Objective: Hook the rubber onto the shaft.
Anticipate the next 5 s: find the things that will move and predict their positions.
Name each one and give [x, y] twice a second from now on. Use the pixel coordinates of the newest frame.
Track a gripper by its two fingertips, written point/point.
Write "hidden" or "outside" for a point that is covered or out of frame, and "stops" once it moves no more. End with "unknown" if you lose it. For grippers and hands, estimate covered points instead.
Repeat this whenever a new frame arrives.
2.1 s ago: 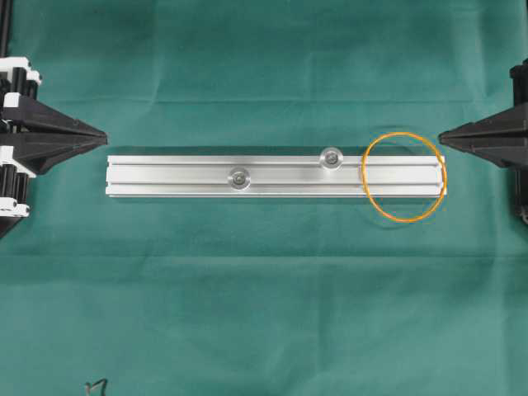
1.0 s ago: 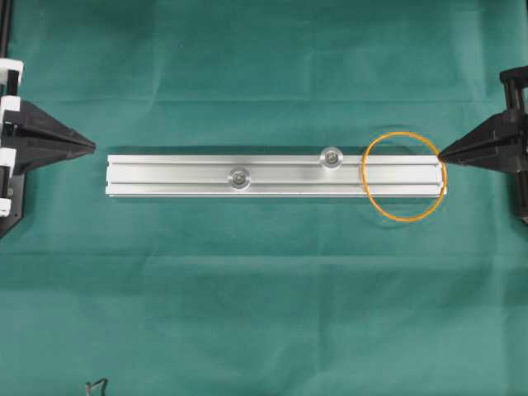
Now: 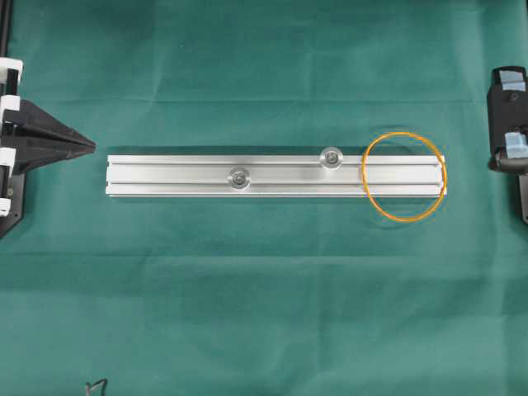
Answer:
robot's right gripper: [494, 171]/[494, 169] [504, 170]/[504, 168] [501, 171]/[501, 169] [499, 198]/[504, 140] [499, 199]/[503, 138] [472, 199]/[477, 139] [432, 201]/[438, 142] [421, 201]/[427, 142] [419, 203]/[425, 144] [409, 224]/[413, 168] [407, 230]/[410, 176]

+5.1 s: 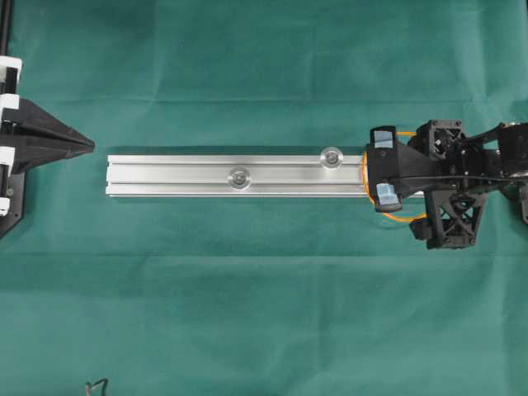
orange rubber ring: [404, 177] [404, 177] [404, 177] [404, 177] [406, 176] [407, 176] [405, 175] [404, 170] [406, 165] [407, 164] [395, 165]
robot's right gripper: [407, 231]/[409, 178] [400, 239]/[402, 187] [405, 248]/[406, 198] [402, 247]/[405, 201] [407, 229]/[407, 220] [406, 225]/[406, 222] [405, 222]/[405, 218] [409, 209]/[409, 205] [417, 204]/[417, 199] [417, 203]/[417, 199] [410, 202]/[410, 197]

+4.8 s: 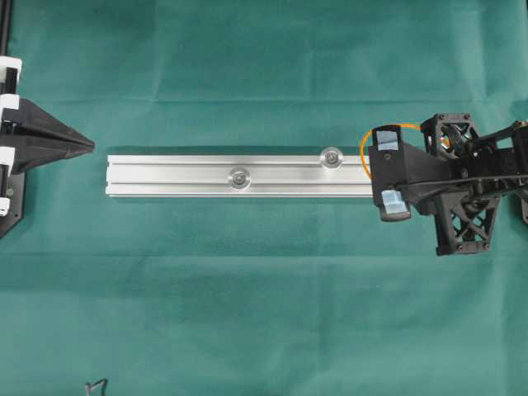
orange rubber ring: [407, 165] [376, 165] [347, 164] [346, 164] [340, 167] [339, 170] [339, 174] [338, 187] [341, 196] [343, 203] [343, 204]
robot's right gripper: [416, 203]/[416, 199] [387, 201]/[387, 197] [358, 200]/[358, 196] [357, 201]/[357, 196] [349, 204]/[349, 200] [348, 206]/[348, 202] [347, 208]/[347, 204] [346, 220]/[346, 216] [348, 236]/[348, 232] [351, 253]/[351, 249] [352, 256]/[352, 251]

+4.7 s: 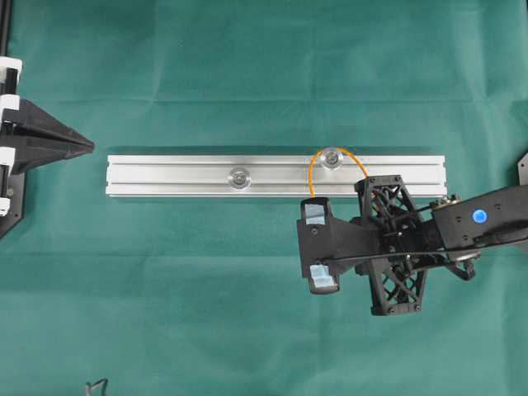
orange rubber ring: [343, 205] [342, 204] [340, 202] [335, 198] [325, 194] [314, 190] [305, 181] [296, 177] [291, 176] [286, 174] [283, 173]
robot's right gripper: [352, 255]/[352, 251] [349, 256]/[350, 252] [345, 254]/[347, 251] [329, 247]/[332, 245] [317, 246]/[321, 244] [285, 233]/[288, 231] [267, 218]/[270, 216] [248, 211]/[251, 208] [237, 203]/[240, 201] [226, 200]/[229, 198] [217, 194]/[220, 192]

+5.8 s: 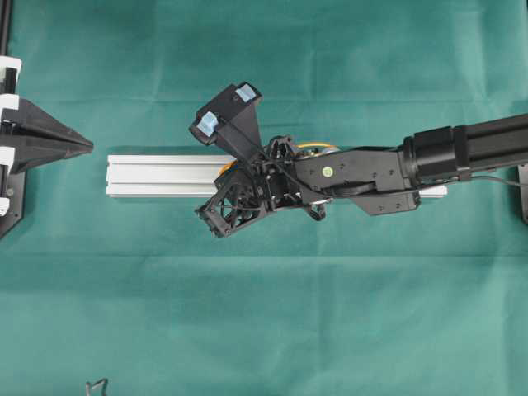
robot's right gripper: [215, 189]/[218, 187] [215, 191]/[218, 189] [217, 192]/[220, 190] [219, 193]/[222, 191] [231, 203]/[234, 201] [248, 202]/[250, 200] [261, 200]/[264, 198] [261, 199]/[264, 197] [247, 209]/[279, 185] [244, 211]/[282, 182] [245, 202]/[284, 171]

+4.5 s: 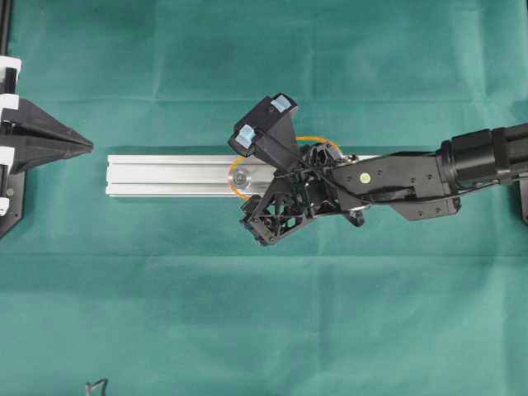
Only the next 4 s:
robot's right gripper: [244, 211]/[282, 182] [245, 202]/[284, 171] [257, 189]/[298, 155] [260, 191]/[296, 151] [270, 196]/[292, 145] [296, 185]/[319, 133] [338, 178]/[360, 125] [352, 174]/[373, 121] [352, 173]/[373, 120]

